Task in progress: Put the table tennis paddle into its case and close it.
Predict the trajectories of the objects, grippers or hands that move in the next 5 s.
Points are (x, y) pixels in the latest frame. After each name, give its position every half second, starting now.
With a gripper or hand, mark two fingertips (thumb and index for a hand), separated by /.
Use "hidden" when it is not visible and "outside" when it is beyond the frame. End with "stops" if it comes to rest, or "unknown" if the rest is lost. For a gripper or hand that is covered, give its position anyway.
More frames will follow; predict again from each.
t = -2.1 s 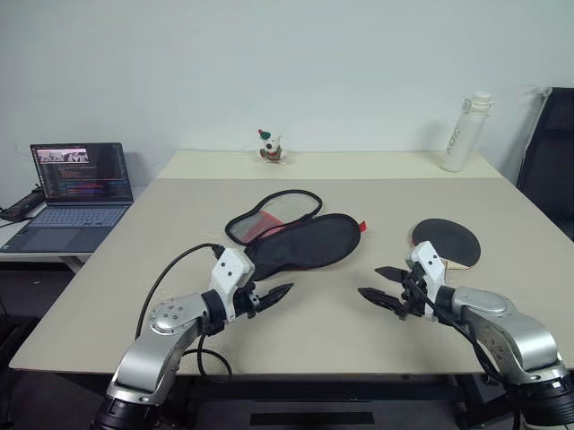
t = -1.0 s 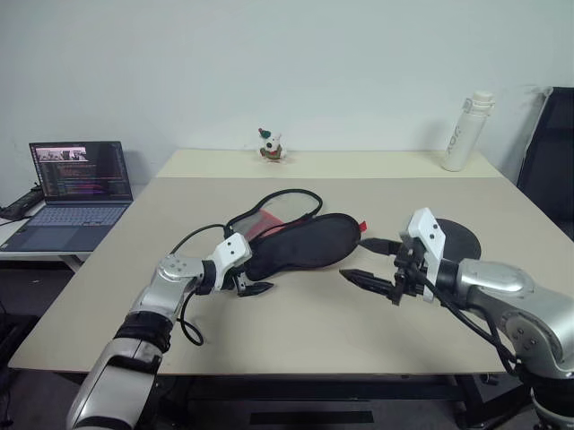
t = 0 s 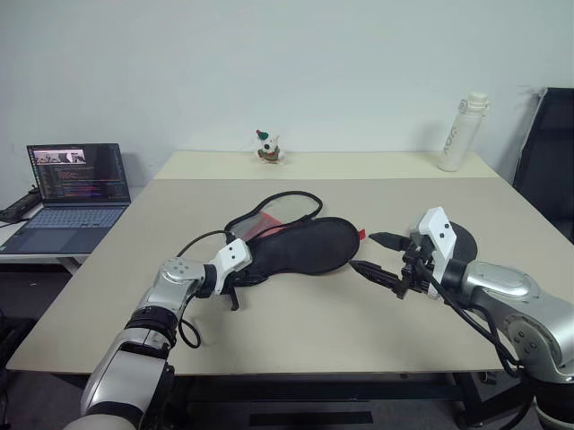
red and black paddle case: (291, 237) (333, 241) (350, 245) (349, 244) (347, 243) (342, 244) (328, 260) (354, 267) (361, 257) stops
left gripper: (267, 278)/(265, 273) (325, 287)/(320, 279) (355, 299)/(339, 279) (315, 296)/(304, 275) (290, 285)/(278, 265) (293, 283)/(281, 262) (296, 283)/(284, 262) (296, 285)/(284, 263) (298, 283)/(286, 261) (302, 280)/(292, 256) (306, 272)/(297, 248)
right gripper: (349, 262)/(368, 236) (357, 261)/(377, 235) (364, 266)/(385, 244) (365, 265)/(383, 246) (356, 265)/(373, 251) (326, 271)/(334, 263) (314, 293)/(316, 288) (390, 299)/(391, 294) (401, 286)/(404, 278) (408, 278)/(422, 256) (430, 262)/(453, 232)

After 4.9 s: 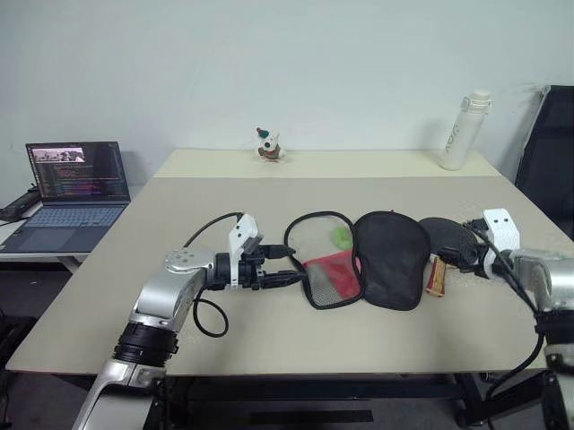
black table tennis paddle: (445, 251) (446, 249) (447, 247) (448, 245) (441, 244) (411, 243) (387, 245) (386, 247) (386, 248) (389, 248) (392, 248)
left gripper: (305, 276)/(296, 251) (307, 271)/(297, 246) (308, 268)/(298, 244) (309, 266)/(299, 242) (307, 266)/(295, 242) (304, 266)/(293, 242) (302, 266)/(291, 243) (285, 264)/(277, 249) (269, 263)/(265, 259) (299, 256)/(296, 252) (328, 248)/(326, 245)
right gripper: (435, 253)/(458, 226) (434, 262)/(452, 236) (439, 262)/(451, 241) (444, 262)/(449, 245) (437, 262)/(443, 245) (407, 263)/(415, 245) (381, 265)/(389, 237) (364, 263)/(381, 240) (352, 259)/(378, 241) (368, 260)/(393, 242) (383, 261)/(409, 244)

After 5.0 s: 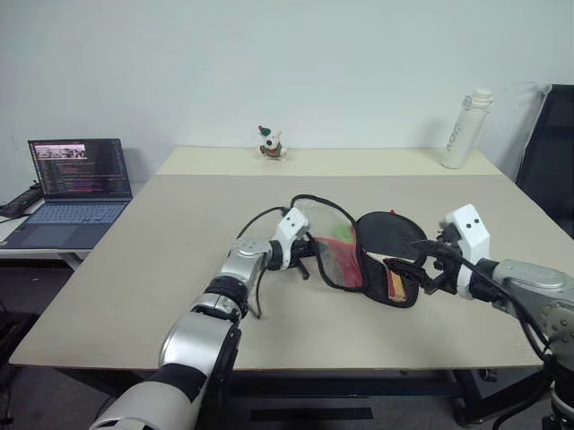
red and black paddle case: (362, 252) (380, 252) (391, 255) (385, 255) (373, 254) (344, 262) (297, 286) (335, 274) (350, 286) (336, 291) (340, 297)
black table tennis paddle: (392, 248) (394, 248) (394, 248) (386, 248) (374, 247) (345, 254) (295, 276) (333, 265) (350, 276) (336, 281) (339, 286)
green plush zipper charm: (343, 235) (346, 236) (345, 236) (339, 237) (327, 237) (318, 238) hidden (282, 255) (301, 250) (283, 251) (276, 260)
left gripper: (328, 248)/(326, 245) (328, 234)/(326, 231) (312, 229)/(311, 227) (299, 230)/(299, 227) (292, 231)/(291, 228) (280, 247)/(280, 244) (271, 272)/(270, 270) (279, 271)/(278, 268) (281, 271)/(280, 268) stops
right gripper: (383, 261)/(409, 244) (400, 255)/(430, 235) (408, 255)/(443, 231) (399, 260)/(423, 242) (382, 264)/(390, 256) (356, 273)/(357, 268) (315, 292)/(316, 288) (353, 283)/(354, 278) (367, 296)/(368, 291) (352, 300)/(353, 296) (357, 306)/(358, 301)

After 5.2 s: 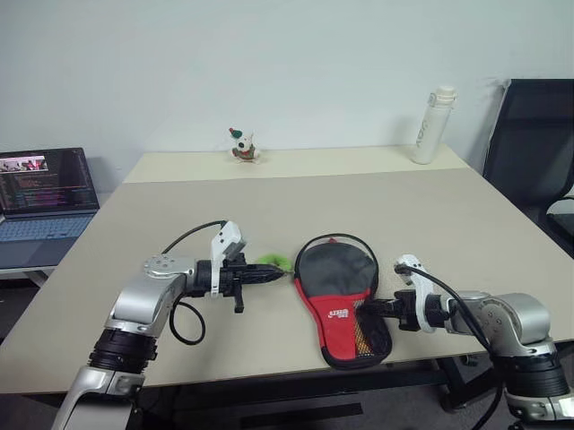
green plush zipper charm: (274, 264) (274, 265) (275, 265) (276, 265) (273, 265) (270, 264) (272, 265) (275, 266) (285, 247) (296, 229) (317, 221)
left gripper: (285, 273)/(284, 271) (284, 271)/(278, 262) (282, 270)/(268, 254) (283, 271)/(264, 250) (283, 276)/(266, 252) (276, 277)/(261, 253) (272, 276)/(261, 260) (273, 275)/(268, 269) (285, 255)/(281, 250) (297, 235)/(293, 231) (318, 227)/(315, 223)
right gripper: (360, 308)/(361, 304) (347, 300)/(354, 291) (329, 293)/(343, 278) (313, 286)/(335, 268) (311, 287)/(333, 269) (310, 288)/(332, 270) (309, 285)/(331, 268) (308, 290)/(327, 273) (307, 294)/(326, 277) (307, 298)/(325, 281) (303, 309)/(322, 292)

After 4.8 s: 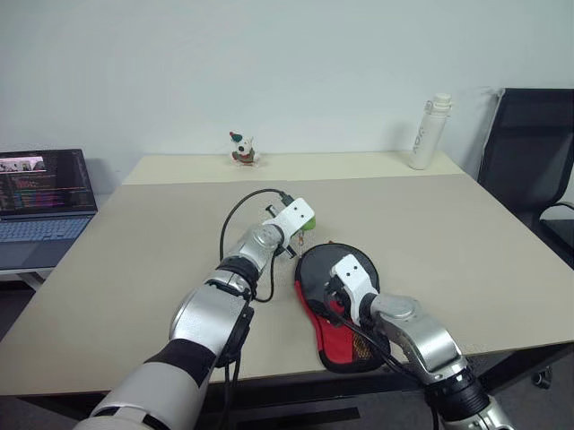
red and black paddle case: (342, 305) (342, 307) (343, 307) (342, 307) (345, 307) (349, 306) (347, 306) (351, 306) (352, 306) (356, 307) (364, 308)
black table tennis paddle: (340, 294) (341, 296) (342, 297) (341, 297) (343, 297) (347, 296) (345, 296) (349, 296) (350, 296) (355, 296) (363, 297)
green plush zipper charm: (305, 220) (336, 221) (361, 230) (368, 247) (370, 249) (372, 249) (370, 248) (373, 249) (375, 248) (391, 259) (428, 289)
white VR controller: hidden (22, 185) (22, 204) hidden hidden hidden hidden hidden hidden hidden hidden
left gripper: (306, 226)/(302, 222) (336, 228)/(334, 224) (361, 237)/(361, 233) (364, 249)/(365, 237) (306, 191)/(287, 177) (328, 262)/(324, 244) (349, 285)/(343, 267) (351, 291)/(344, 272) (352, 290)/(345, 272) (356, 292)/(349, 274) (363, 295)/(356, 277)
right gripper: (307, 302)/(325, 285) (296, 319)/(318, 304) (292, 322)/(316, 306) (284, 314)/(307, 297) (315, 304)/(342, 286) (368, 277)/(395, 260) (366, 257)/(390, 239) (362, 256)/(377, 238) (369, 253)/(375, 243) (387, 265)/(391, 259) (423, 296)/(428, 290)
human hand: outside (27, 171)/(43, 171) (28, 192)/(46, 194) outside outside outside outside outside outside outside outside

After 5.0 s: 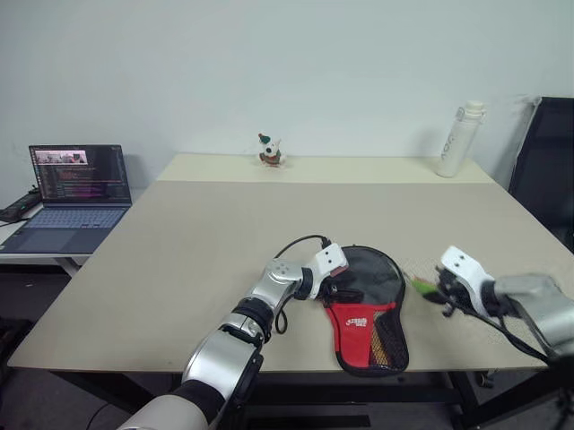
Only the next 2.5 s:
green plush zipper charm: (428, 289) (430, 363) (421, 412) (408, 416) (406, 404) (402, 391)
left gripper: (363, 295)/(356, 277) (366, 296)/(358, 278) (366, 297)/(359, 278) (367, 297)/(360, 278) (346, 290)/(336, 271) (310, 279)/(297, 259)
right gripper: (423, 296)/(428, 290) (427, 374)/(431, 367) (421, 419)/(423, 410) (412, 422)/(415, 410) (419, 375)/(431, 353) (408, 283)/(422, 266)

